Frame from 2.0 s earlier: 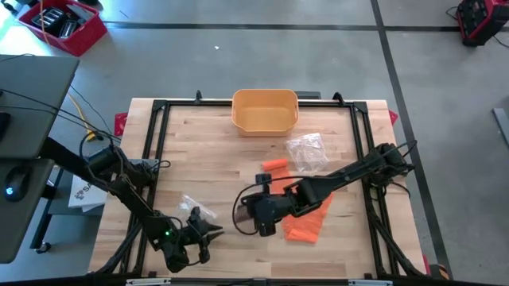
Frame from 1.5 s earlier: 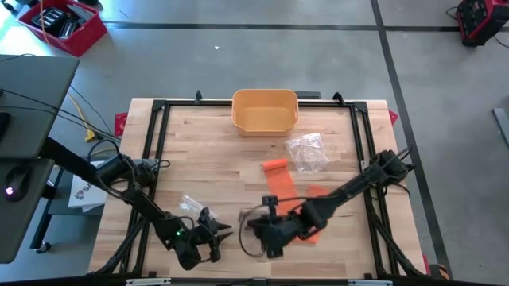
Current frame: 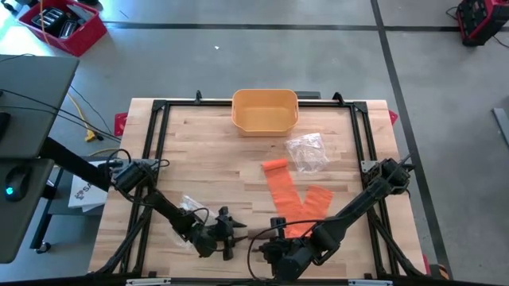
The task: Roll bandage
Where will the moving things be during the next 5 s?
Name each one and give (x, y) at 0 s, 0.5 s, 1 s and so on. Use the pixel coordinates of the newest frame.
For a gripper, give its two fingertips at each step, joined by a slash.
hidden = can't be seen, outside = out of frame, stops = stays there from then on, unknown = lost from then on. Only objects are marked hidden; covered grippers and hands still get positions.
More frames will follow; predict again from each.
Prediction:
brown bandage: (262, 234) (264, 234) (265, 236) (267, 244) stops
robot's left gripper: (247, 226)/(248, 235) (249, 228)/(250, 237) (249, 230)/(249, 238) (249, 237)/(249, 245) (254, 240)/(253, 249) (253, 244)/(251, 252) (253, 242)/(251, 251) (254, 240)/(252, 249) (257, 241)/(254, 252) stops
robot's right gripper: (261, 249)/(261, 249) (261, 252)/(261, 252) (274, 259)/(274, 259) (280, 257)/(280, 257) (279, 256)/(279, 256) stops

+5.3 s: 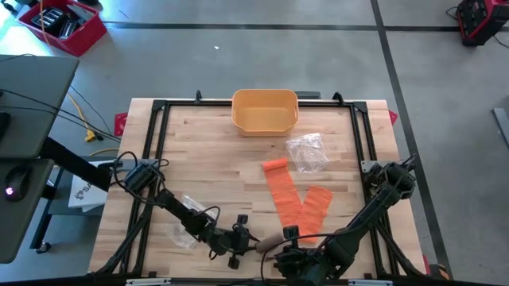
brown bandage: (270, 242) (269, 243) (268, 238) (266, 228) (260, 225) (264, 220) (269, 215) (268, 208) (268, 205) (272, 206) (278, 208)
robot's left gripper: (260, 242)/(259, 248) (257, 240)/(257, 240) (256, 231)/(256, 231) (242, 208)/(242, 208) (234, 202)/(234, 202) (227, 182)/(227, 182) (247, 199)/(247, 199) (256, 213)/(256, 213) (245, 199)/(245, 199) (255, 190)/(255, 190) (258, 174)/(258, 174)
robot's right gripper: (275, 256)/(275, 256) (271, 252)/(271, 252) (271, 250)/(271, 250) (283, 278)/(283, 278) outside outside (284, 244)/(284, 244) (264, 184)/(264, 184) (284, 247)/(284, 247) (279, 243)/(279, 243) (290, 277)/(290, 277)

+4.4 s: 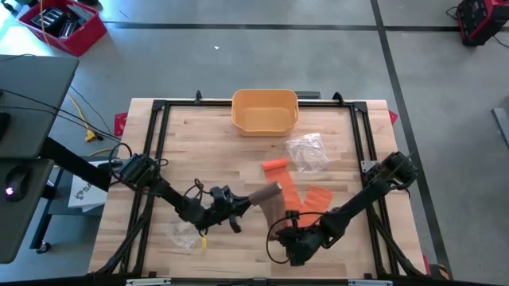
brown bandage: (271, 205) (277, 208) (278, 207) (279, 213) (266, 235) (255, 240) (255, 239) (251, 248) (247, 215) (242, 211) (243, 211)
robot's left gripper: (256, 196)/(256, 196) (255, 171)/(255, 171) (262, 190)/(262, 190) (267, 213)/(267, 213) (253, 250)/(253, 250) (243, 247)/(243, 247) (242, 246)/(242, 246) (238, 248)/(238, 248) (235, 218)/(235, 218) (227, 210)/(227, 210) (226, 209)/(226, 209)
robot's right gripper: (278, 240)/(278, 240) (288, 272)/(288, 272) (285, 253)/(285, 253) (282, 193)/(282, 193) (274, 196)/(274, 196) (257, 217)/(256, 215) (262, 218)/(260, 208) (262, 227)/(259, 217) (278, 240)/(275, 230) (252, 229)/(250, 221) (247, 222)/(246, 220)

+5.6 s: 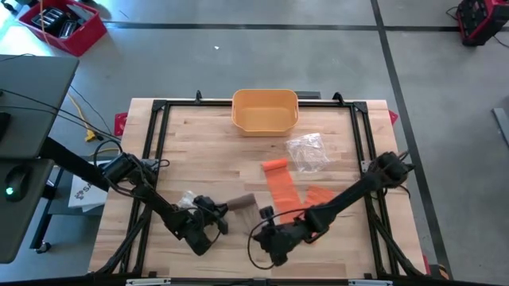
brown bandage: (246, 212) (252, 211) (259, 208) (254, 218) (250, 229) (251, 226) (251, 229) (249, 229) stops
robot's left gripper: (231, 203)/(231, 203) (239, 206)/(239, 206) (245, 207)/(245, 207) (242, 226)/(242, 226) (238, 233)/(238, 233) (239, 233)/(239, 233) (239, 233)/(239, 233) (234, 220)/(234, 220) (235, 219)/(235, 219) (235, 219)/(235, 219) (237, 231)/(237, 231)
robot's right gripper: (254, 240)/(254, 240) (261, 234)/(261, 234) (252, 226)/(252, 226) (252, 201)/(252, 201) (249, 216)/(249, 215) (247, 211)/(246, 202) (251, 219)/(250, 209) (261, 242)/(257, 232) (257, 234)/(256, 227) (255, 239)/(255, 239) (252, 215)/(252, 215)

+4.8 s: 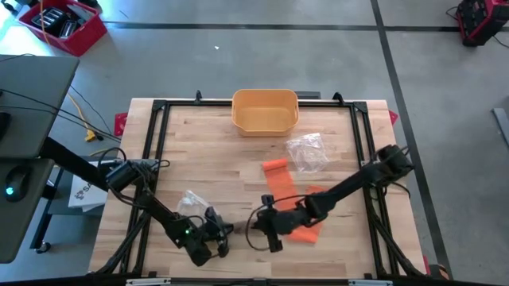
brown bandage: (247, 226) (248, 224) (249, 224) (249, 223) (250, 222) (252, 222) (255, 220) (253, 223) (255, 226) (259, 224) (256, 228)
robot's left gripper: (236, 227)/(236, 227) (237, 232)/(237, 232) (237, 231)/(237, 231) (237, 230)/(237, 230) (239, 224)/(239, 224) (243, 222)/(243, 222) (246, 225)/(246, 225) stops
robot's right gripper: (251, 226)/(251, 226) (253, 211)/(253, 211) (251, 208)/(251, 208) (252, 210)/(252, 210) (256, 231)/(256, 231) (248, 216)/(248, 216) (258, 211)/(258, 211) (257, 217)/(257, 216) (260, 220)/(260, 209) (263, 225)/(262, 213) (257, 234)/(254, 222)

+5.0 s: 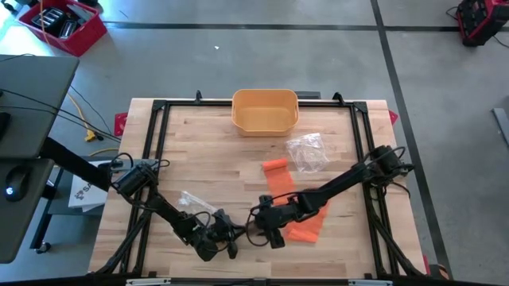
brown bandage: (256, 228) (256, 229) (259, 225) (264, 220) (264, 222) (263, 225) (265, 224) (266, 222) (264, 223) (263, 224) (258, 227)
clear plastic bag: (191, 218) (191, 218) (191, 218) (195, 216) (205, 213) (215, 209) hidden hidden (192, 230) (193, 228) (202, 218)
robot's left gripper: (248, 229)/(248, 229) (248, 229)/(248, 229) (245, 231)/(246, 234) (209, 213)/(212, 216) (221, 208)/(222, 209) (229, 203)/(230, 204) (238, 207)/(240, 212) (212, 227)/(215, 233) (202, 231)/(209, 239) (198, 234)/(200, 237) (210, 228)/(210, 228)
robot's right gripper: (257, 234)/(254, 222) (261, 236)/(257, 225) (263, 233)/(262, 230) (272, 219)/(272, 217) (272, 223)/(271, 220) (268, 228)/(268, 225) (281, 228)/(281, 225) (271, 223)/(272, 220) (267, 223)/(267, 220) (267, 225)/(267, 222) (262, 234)/(261, 231)

